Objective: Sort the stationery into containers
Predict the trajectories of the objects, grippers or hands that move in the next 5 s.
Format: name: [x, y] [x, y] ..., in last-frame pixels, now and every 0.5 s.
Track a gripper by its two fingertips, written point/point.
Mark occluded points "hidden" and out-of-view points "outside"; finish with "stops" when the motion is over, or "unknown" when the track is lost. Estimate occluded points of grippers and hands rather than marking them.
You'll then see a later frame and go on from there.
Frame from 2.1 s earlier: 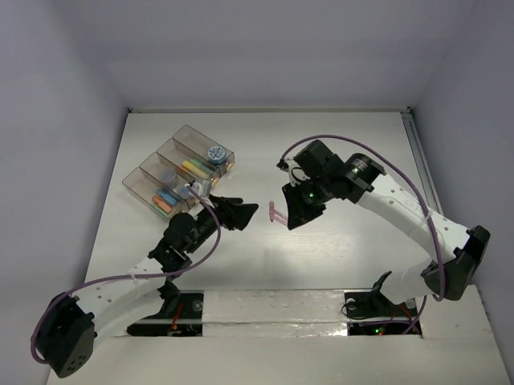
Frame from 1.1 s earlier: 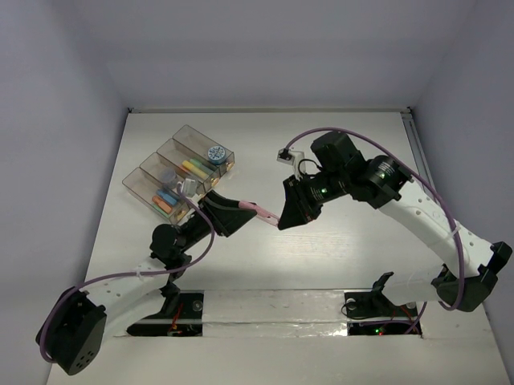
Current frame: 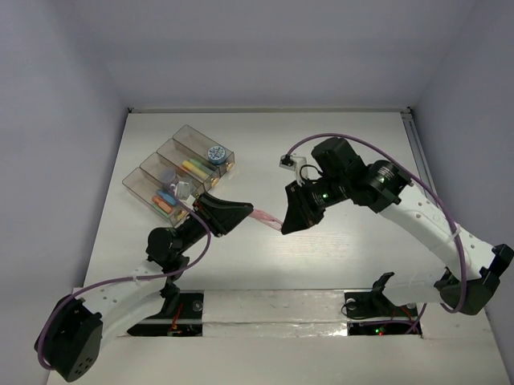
robot's left gripper: [251, 204]/[252, 206] [248, 201]/[249, 203] [253, 204]/[253, 204] [252, 203]/[252, 204] [251, 200]/[251, 201] [250, 194]/[251, 196] [255, 192]/[256, 193] [256, 191]/[258, 193] [258, 204]/[260, 205] [264, 229]/[265, 230] [261, 226]/[262, 228]
robot's right gripper: [282, 230]/[283, 229] [275, 227]/[277, 226] [275, 233]/[277, 232] [272, 230]/[273, 229] [267, 230]/[268, 228] [265, 224]/[267, 222] [265, 223]/[266, 221] [271, 219]/[273, 217] [283, 210]/[285, 209] [268, 195]/[269, 195] [275, 191]/[276, 191]

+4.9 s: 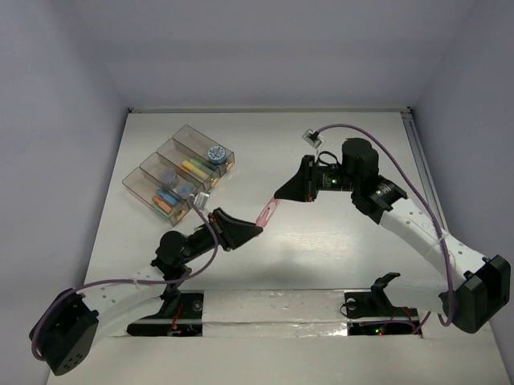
pink translucent correction tape pen: [267, 213] [269, 214] [268, 213] [268, 213] [268, 213] [268, 213] [268, 213] [264, 215] [264, 213] [264, 206] [257, 203]
robot's left gripper: [261, 226]/[262, 227] [262, 229]/[263, 230] [262, 229]/[263, 230] [263, 226]/[264, 228] [263, 226]/[264, 228] [264, 226]/[265, 227] [265, 224]/[266, 225] [263, 220]/[264, 222] [264, 217]/[265, 218] [265, 208]/[267, 210] [265, 210]/[266, 211]
robot's right gripper: [274, 192]/[275, 191] [275, 189]/[276, 188] [275, 188]/[275, 188] [275, 194]/[283, 190] [274, 191]/[280, 185] [272, 194]/[274, 191] [270, 200]/[271, 199] [263, 205]/[263, 204] [264, 202]/[265, 201] [262, 195]/[263, 194] [264, 196]/[265, 195]

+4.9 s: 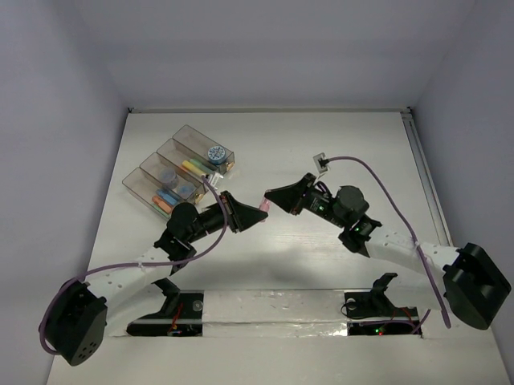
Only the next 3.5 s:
pink translucent correction tape pen: [264, 206] [230, 191] [196, 177] [164, 180] [166, 202] stops
robot's left gripper: [265, 210]/[266, 211] [264, 204]/[265, 205] [221, 168]/[224, 167] [166, 186]/[168, 182] [158, 197]/[162, 189] [155, 196]/[168, 174] [164, 156]/[187, 149] unknown
robot's right gripper: [264, 197]/[265, 196] [272, 192]/[275, 192] [284, 213]/[296, 212] [291, 219]/[306, 217] [292, 222]/[308, 220] [297, 221]/[312, 219] [343, 189]/[360, 192] unknown

